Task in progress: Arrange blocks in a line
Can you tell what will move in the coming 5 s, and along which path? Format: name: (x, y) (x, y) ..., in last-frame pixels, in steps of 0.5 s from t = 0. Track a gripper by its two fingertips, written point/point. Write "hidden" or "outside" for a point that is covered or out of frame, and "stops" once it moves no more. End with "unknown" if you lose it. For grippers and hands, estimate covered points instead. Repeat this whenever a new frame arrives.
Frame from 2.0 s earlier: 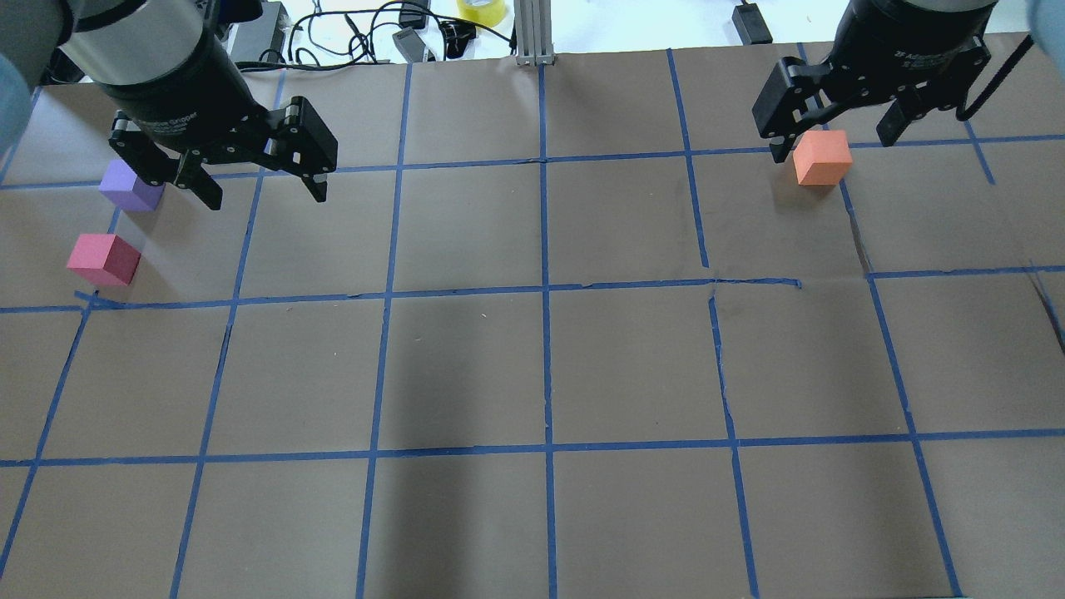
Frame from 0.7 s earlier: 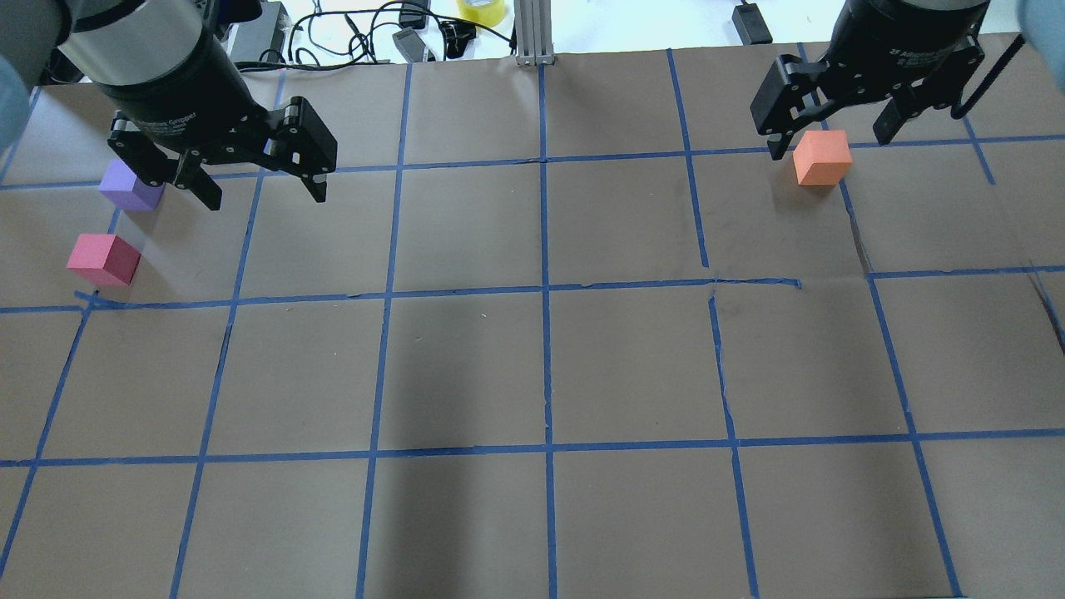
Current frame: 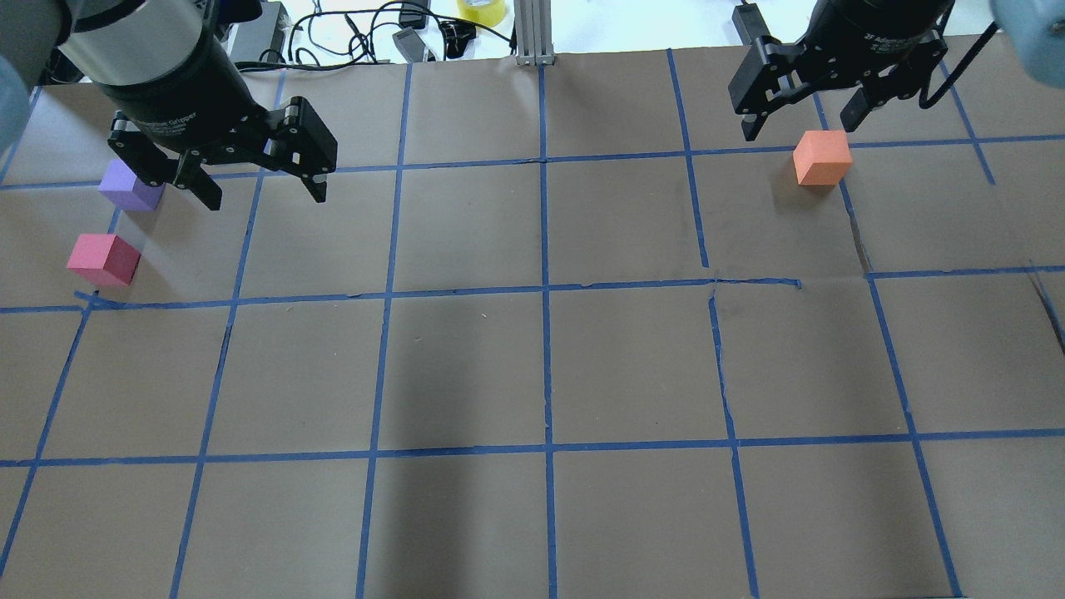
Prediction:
orange block: (822, 158) (822, 158) (822, 158) (822, 158) (822, 158) (822, 157) (801, 133) (675, 128) (553, 179) (513, 205) (517, 205)
robot's left gripper: (224, 202)/(319, 194) (226, 202)/(321, 194) (225, 202)/(320, 194) (224, 202)/(319, 193) (219, 199)/(315, 190) (212, 198)/(308, 188) (213, 199)/(308, 190) (211, 200)/(307, 190) (206, 198)/(302, 187) (208, 196)/(302, 184) (197, 195)/(293, 185)
robot's right gripper: (750, 132)/(841, 125) (785, 101)/(863, 97) (818, 92)/(883, 92) (813, 121)/(872, 120) (802, 147)/(856, 147) (804, 159)/(843, 159) (786, 129)/(820, 129) (657, 131)/(690, 126) (534, 178)/(568, 175) (498, 206)/(531, 203) (501, 209)/(534, 205)

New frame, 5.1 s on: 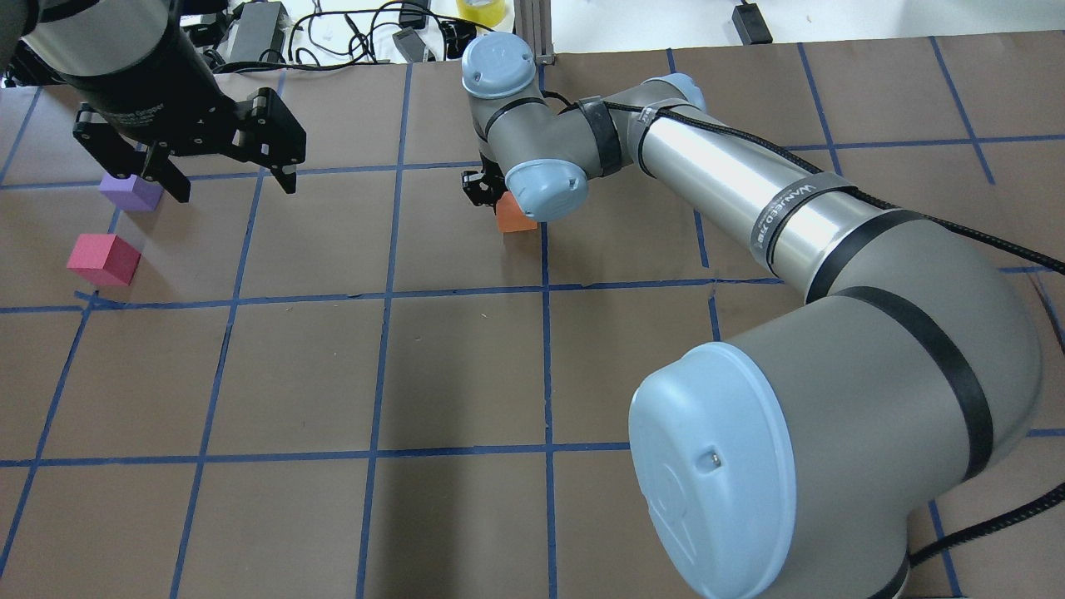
robot's left gripper: (194, 195)/(290, 185) (178, 193)/(278, 186) (174, 201)/(275, 194) (171, 206)/(273, 199) (171, 213)/(274, 207) (180, 215)/(280, 208) (195, 164)/(291, 155) (232, 159)/(319, 148) (321, 153)/(393, 142) (403, 159)/(467, 151) (453, 153)/(513, 146)
robot's right gripper: (502, 209)/(535, 205) (509, 209)/(541, 206) (510, 211)/(543, 208) (501, 193)/(556, 189) (597, 138)/(660, 140) (701, 103)/(774, 103) (739, 127)/(830, 124) (744, 154)/(835, 151) stops

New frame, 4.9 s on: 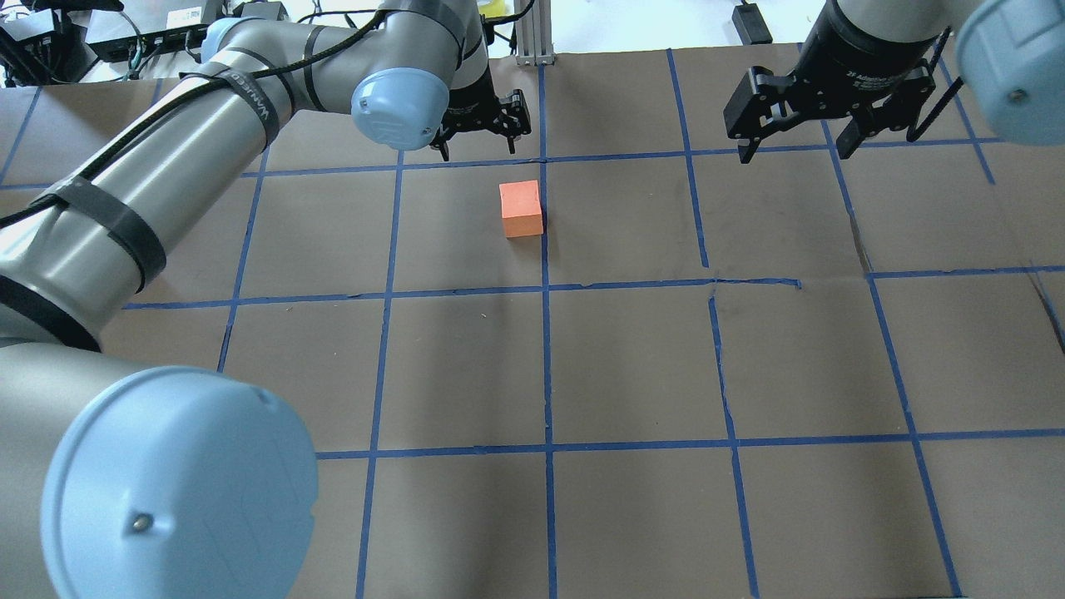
orange block: (521, 208) (521, 208) (521, 208) (520, 208) (517, 208) (512, 213) (450, 189) (340, 164) (216, 164) (136, 183) (99, 192)
robot's left gripper: (448, 154)/(508, 146) (483, 167)/(538, 158) (489, 187)/(542, 181) (487, 203)/(540, 200) (494, 210)/(533, 207) (495, 213)/(526, 209) (452, 193)/(484, 187) (327, 162)/(362, 155) (209, 164)/(245, 161) (130, 182)/(164, 183) (90, 190)/(121, 192)

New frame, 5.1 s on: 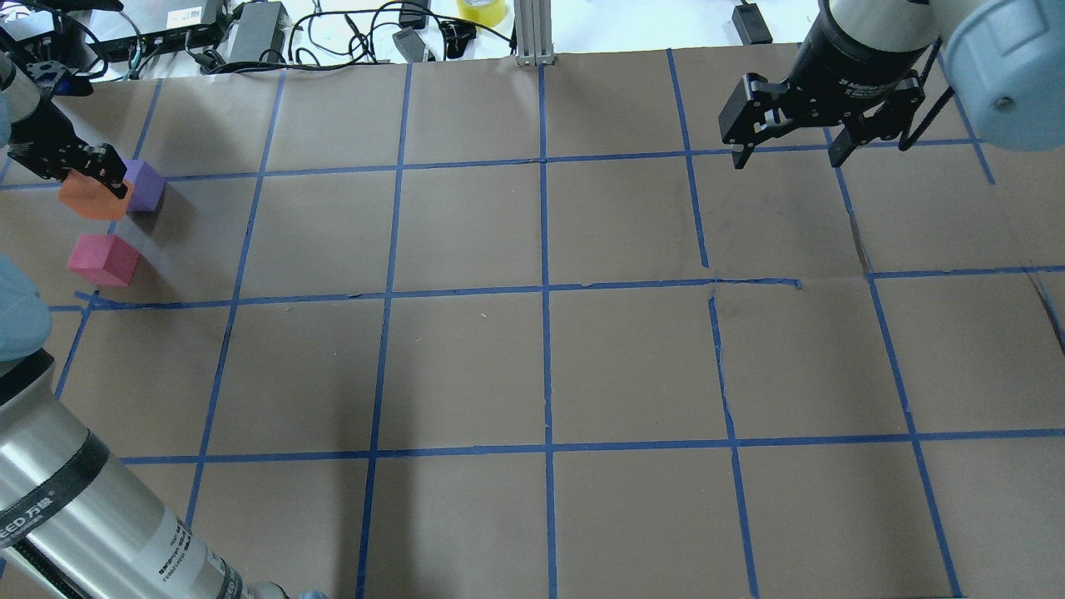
orange block: (95, 193) (94, 195) (97, 198) (103, 204) (113, 214) (120, 222) stops
robot's left gripper: (89, 191)/(120, 192) (88, 193)/(117, 196) (91, 196)/(121, 197) (96, 201)/(125, 202) (108, 215)/(136, 216) (114, 221)/(142, 222) (114, 222)/(142, 223) (103, 225)/(132, 226) (103, 227)/(131, 227) (111, 230)/(139, 229) (112, 231)/(141, 230)

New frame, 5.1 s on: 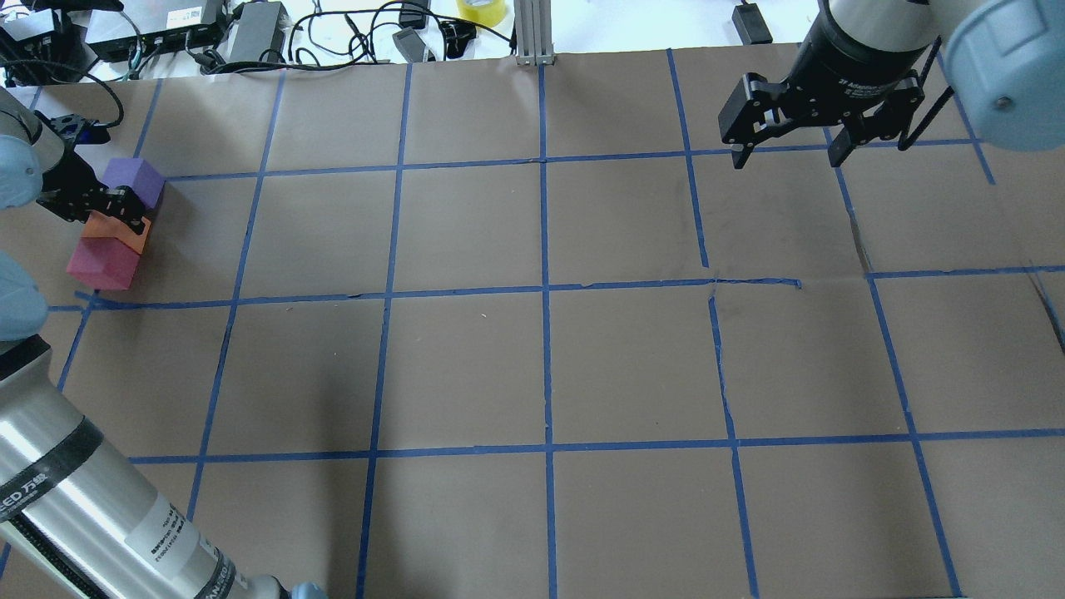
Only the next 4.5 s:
robot's left gripper: (112, 230)/(140, 229) (109, 227)/(138, 226) (97, 225)/(142, 224) (83, 199)/(135, 197) (36, 141)/(101, 137) (99, 128)/(183, 114) (244, 137)/(331, 123) (270, 167)/(357, 153) (265, 182)/(353, 166) (265, 189)/(353, 173)

